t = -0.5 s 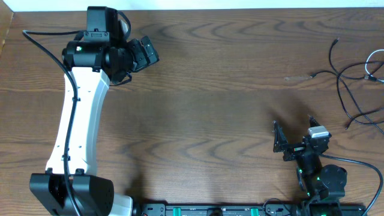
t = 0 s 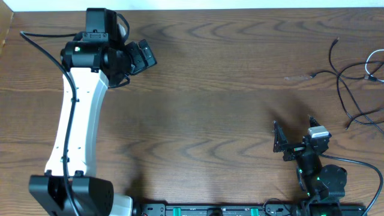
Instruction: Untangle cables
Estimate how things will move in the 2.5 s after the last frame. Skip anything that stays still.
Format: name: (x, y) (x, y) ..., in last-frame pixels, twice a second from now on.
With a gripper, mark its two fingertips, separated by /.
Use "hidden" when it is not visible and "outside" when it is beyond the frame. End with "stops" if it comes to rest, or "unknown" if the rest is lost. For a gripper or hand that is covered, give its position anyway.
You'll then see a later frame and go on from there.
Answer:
robot's left gripper: (124, 72)/(152, 58) (89, 65)/(124, 55) (95, 119)/(125, 111) (101, 127)/(129, 119) stops

